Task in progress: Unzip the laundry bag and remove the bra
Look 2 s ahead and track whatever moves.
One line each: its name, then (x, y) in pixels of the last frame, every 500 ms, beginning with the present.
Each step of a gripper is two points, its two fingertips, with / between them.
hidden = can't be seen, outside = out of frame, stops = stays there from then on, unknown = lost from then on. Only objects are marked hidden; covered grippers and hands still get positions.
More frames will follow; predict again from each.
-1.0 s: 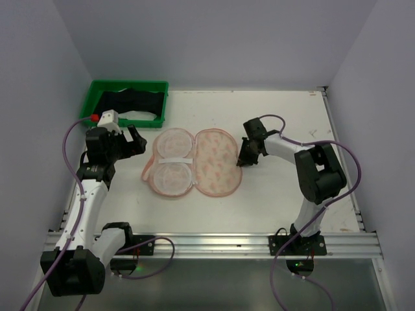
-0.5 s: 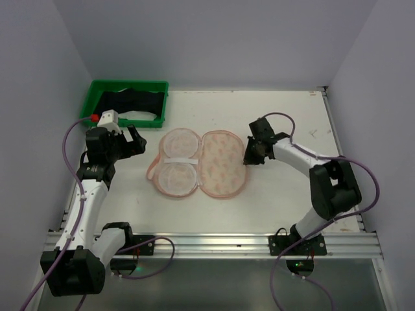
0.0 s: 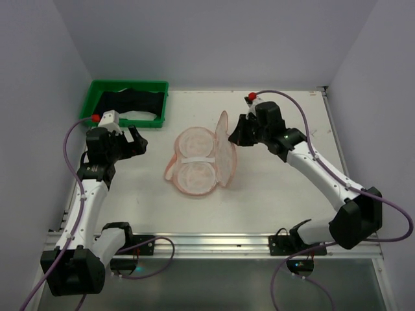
robot's left gripper: (126, 146)/(146, 142) (126, 146)/(146, 142) (126, 146)/(146, 142) (118, 144)/(140, 138) (79, 137)/(109, 131)
robot's right gripper: (230, 139)/(230, 139) (189, 153)/(190, 153) (174, 148)/(191, 147) (255, 118)/(277, 123) (307, 145)/(330, 149)

